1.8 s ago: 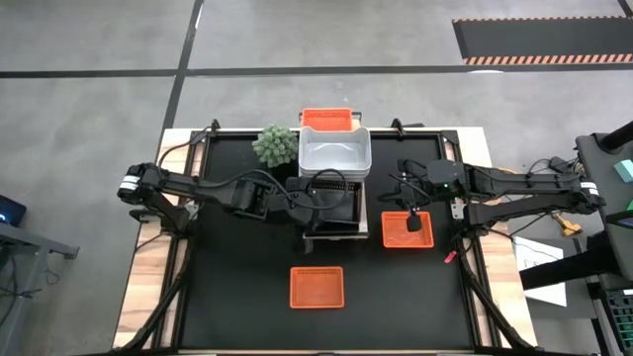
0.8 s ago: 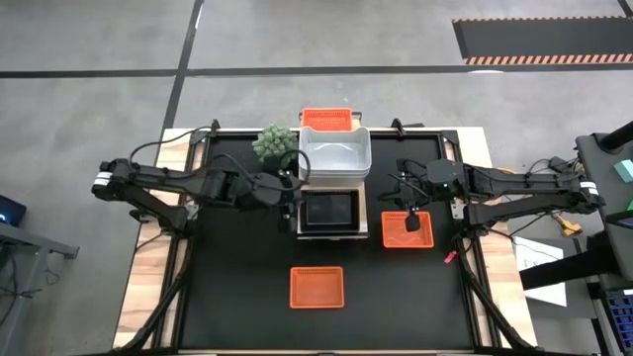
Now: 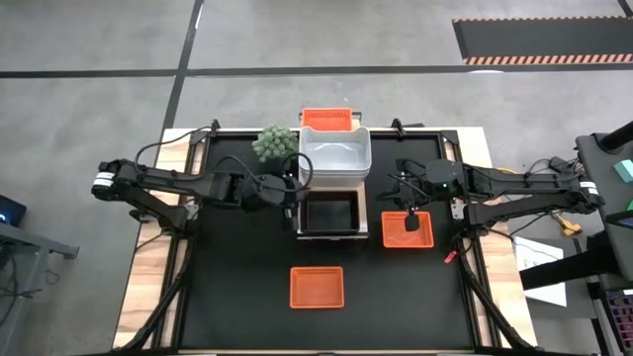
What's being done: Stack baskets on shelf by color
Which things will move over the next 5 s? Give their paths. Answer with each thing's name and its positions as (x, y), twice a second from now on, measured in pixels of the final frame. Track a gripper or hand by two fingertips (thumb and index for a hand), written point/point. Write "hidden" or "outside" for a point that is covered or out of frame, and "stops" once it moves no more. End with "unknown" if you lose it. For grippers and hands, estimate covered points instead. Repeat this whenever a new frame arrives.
orange basket: (408, 229) (408, 229) (408, 229) (408, 229) (408, 229) (408, 229) (408, 229) (408, 229) (414, 217) (411, 160) (368, 114)
left gripper: (306, 199)/(300, 201) (298, 199)/(295, 202) (291, 200)/(290, 202) (286, 201)/(286, 204) (283, 202)/(283, 205) (283, 202)/(283, 205) (283, 201)/(283, 204) (283, 200)/(283, 203) (277, 194)/(277, 197) (260, 187)/(260, 190) (254, 187)/(254, 190)
right gripper: (377, 197)/(377, 200) (386, 202)/(385, 206) (395, 207)/(394, 212) (401, 205)/(398, 210) (405, 200)/(398, 207) (413, 207)/(399, 220) (420, 212)/(402, 231) (421, 216)/(408, 228) (420, 206)/(416, 210) (422, 152)/(418, 156) (378, 109)/(374, 113)

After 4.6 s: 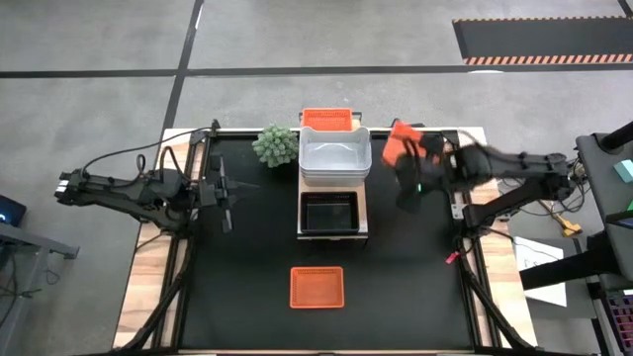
orange basket: (409, 147) (358, 106) (347, 108) (336, 110) (325, 112) (326, 112) (326, 113) (327, 117) stops
black handheld device: hidden hidden hidden hidden (353, 340) (356, 342) (354, 344) (354, 345) (356, 325) (371, 334) hidden
left gripper: (257, 186)/(257, 189) (253, 187)/(253, 190) (242, 183)/(242, 186) (231, 179)/(231, 182) (221, 175)/(221, 178) stops
right gripper: (422, 140)/(418, 144) (367, 101)/(363, 105) (354, 102)/(350, 106) (342, 103)/(338, 107) (329, 105)/(325, 109) (330, 105)/(326, 109) (330, 106)/(326, 110) (337, 105)/(318, 119) (335, 95)/(316, 106) (341, 97)/(321, 107) (370, 134)/(355, 158)
human hand: outside outside outside outside outside outside outside outside (382, 352)/(368, 332) (387, 354)/(382, 346) outside

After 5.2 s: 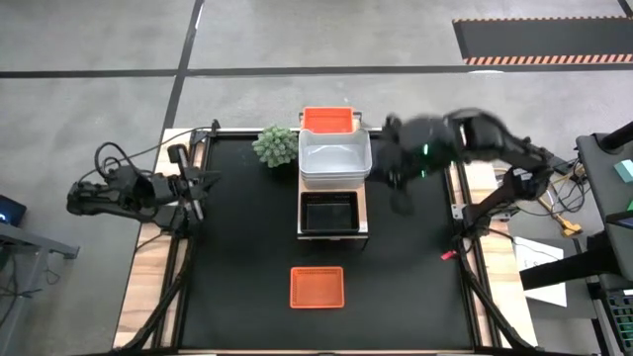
orange basket: (316, 287) (316, 287) (316, 287) (316, 287) (316, 287) (316, 287) (316, 287) (316, 287) (324, 243) (331, 198) (337, 157)
left gripper: (222, 172)/(222, 176) (238, 199)/(238, 203) (260, 229)/(259, 232) (270, 254)/(269, 257) (275, 263)/(274, 266) (278, 264)/(277, 267) (280, 262)/(279, 265) (279, 261)/(278, 264) (268, 241)/(267, 244) (257, 221)/(257, 224) (247, 202)/(247, 206)
right gripper: (381, 148)/(368, 178) (382, 191)/(370, 234) (378, 229)/(365, 272) (362, 268)/(348, 305) (352, 284)/(339, 314) (348, 290)/(334, 315) (331, 279)/(321, 300) (327, 276)/(321, 288) (338, 240)/(333, 250) (349, 204)/(345, 213) (356, 169)/(353, 177)

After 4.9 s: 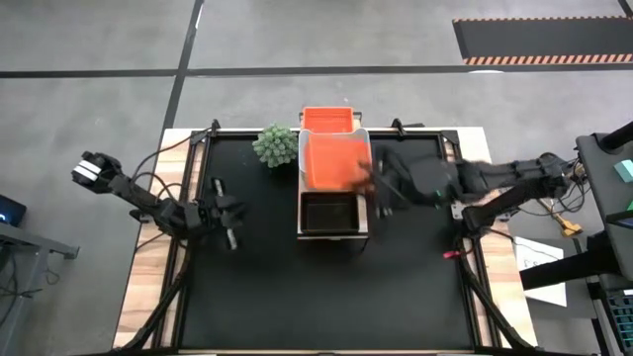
orange basket: (337, 163) (334, 134) (331, 105) (329, 98) (329, 98) (329, 100) (328, 104) (326, 107) (325, 112) (325, 118) (326, 121)
black handheld device: hidden hidden (387, 342) (384, 340) (383, 340) (380, 339) (373, 338) (369, 339) (369, 343) stops
left gripper: (248, 205)/(248, 209) (243, 193)/(244, 196) (238, 181)/(240, 184) (238, 176)/(240, 179) (234, 173)/(236, 176) (232, 170)/(235, 173) stops
right gripper: (358, 175)/(355, 183) (348, 145)/(345, 152) (338, 116)/(334, 122) (333, 108)/(329, 114) (333, 108)/(329, 114) (333, 110)/(329, 116) (332, 114)/(328, 120) (330, 117)/(326, 123) (330, 117)/(325, 126) (329, 115)/(324, 128) (324, 112)/(321, 123)

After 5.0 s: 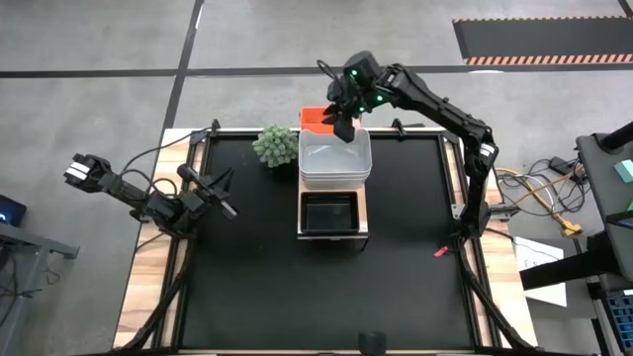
left gripper: (231, 167)/(234, 170) (235, 170)/(237, 173) (234, 168)/(237, 171) (249, 190)/(251, 193) (255, 236)/(255, 239) (259, 217)/(259, 220) (255, 215)/(255, 218) (257, 214)/(257, 217) (258, 214)/(258, 217) (257, 210)/(257, 213) (261, 213)/(261, 216)
right gripper: (324, 112)/(321, 123) (327, 115)/(322, 125) (327, 117)/(321, 126) (329, 134)/(325, 142) (338, 168)/(336, 172) (361, 171)/(361, 175) (384, 176)/(384, 179) (397, 177)/(396, 180) (410, 179)/(409, 182) (418, 164)/(416, 167) (419, 160)/(417, 163)

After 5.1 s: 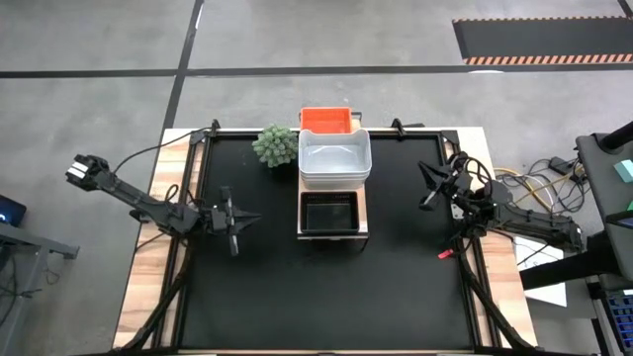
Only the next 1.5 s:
left gripper: (262, 215)/(262, 218) (268, 222)/(268, 225) (269, 227)/(269, 230) (269, 230)/(269, 233)

